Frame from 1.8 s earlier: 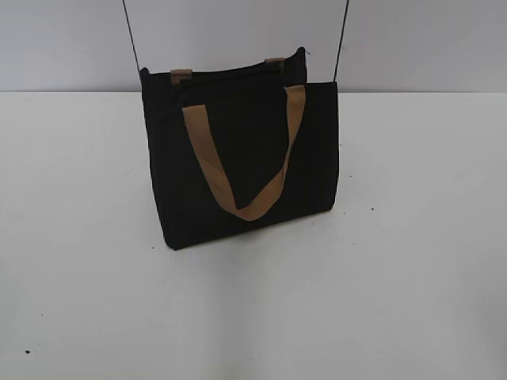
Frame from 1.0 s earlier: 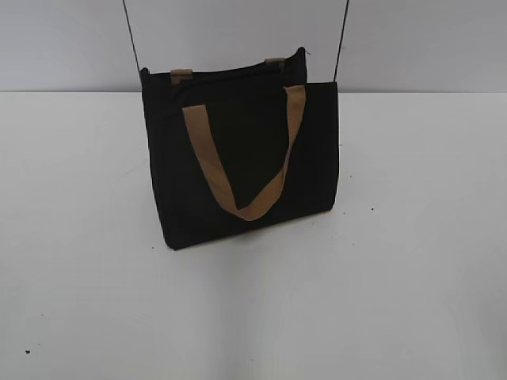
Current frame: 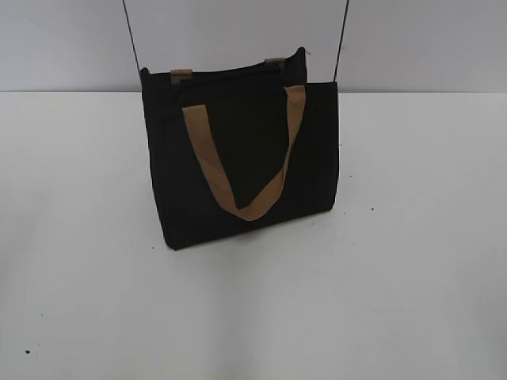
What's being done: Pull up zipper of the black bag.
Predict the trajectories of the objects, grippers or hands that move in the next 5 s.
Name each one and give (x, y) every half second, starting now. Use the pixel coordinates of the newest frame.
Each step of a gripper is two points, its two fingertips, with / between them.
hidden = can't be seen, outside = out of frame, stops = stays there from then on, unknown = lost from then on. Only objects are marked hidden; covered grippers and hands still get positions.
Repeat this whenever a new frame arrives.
robot's left gripper: outside outside (34, 116)/(70, 119) (94, 158)/(124, 165) (136, 169)/(161, 181) (148, 165)/(171, 177) (161, 160)/(180, 170) (164, 161)/(172, 165) (164, 163)/(166, 164) (147, 136)/(149, 137) (124, 104)/(126, 105)

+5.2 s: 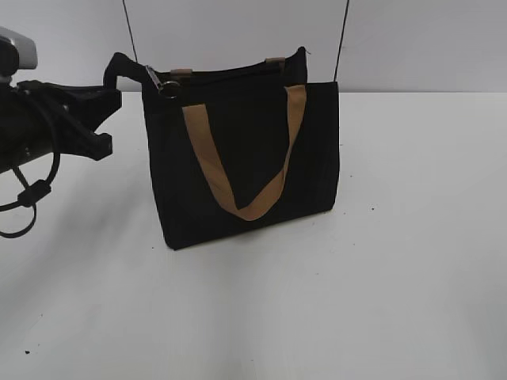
robot's left gripper: (116, 95)/(118, 96) (116, 91)/(118, 93) (102, 62)/(105, 63) (90, 46)/(92, 47) (89, 44)/(92, 45) (87, 38)/(89, 38) stops
robot's right gripper: outside outside (424, 67)/(452, 56) (249, 56)/(277, 41) (187, 47)/(212, 34) (155, 98)/(179, 82) (152, 103)/(177, 86) (138, 103)/(161, 88) (135, 91)/(156, 78) (140, 99)/(154, 90) (148, 96)/(149, 95)

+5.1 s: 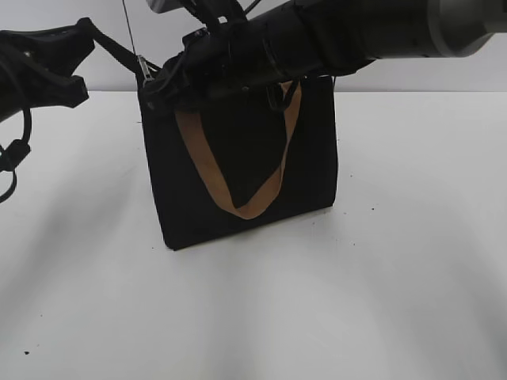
robot's left gripper: (85, 36)/(88, 36) (84, 35)/(86, 36) (84, 38)/(86, 39) (85, 40)/(88, 41) (82, 42)/(84, 42) (79, 44)/(81, 45) (76, 43)/(78, 44) (75, 43)/(77, 43) (72, 41)/(75, 42) (72, 47)/(76, 47) (57, 94)/(99, 100)
robot's right gripper: (149, 95)/(149, 95) (151, 81)/(151, 81) (182, 83)/(182, 83) (220, 84)/(220, 84) (232, 68)/(232, 68) (260, 71)/(260, 71) (288, 67)/(288, 67) (319, 58)/(319, 58) (317, 53)/(322, 53) (311, 38)/(334, 37) (319, 72)/(340, 68)

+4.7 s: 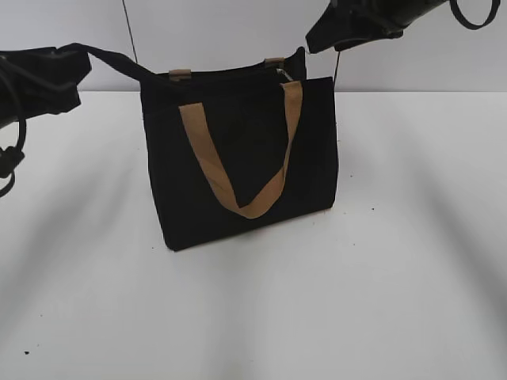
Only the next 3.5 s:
robot's left gripper: (61, 57)/(90, 62) (58, 117)/(99, 120) (0, 164)/(50, 161) outside/(32, 182) outside outside outside outside
robot's right gripper: (310, 51)/(332, 49) (340, 71)/(362, 63) (403, 109)/(428, 99) (409, 107)/(438, 100) (473, 109)/outside outside outside outside

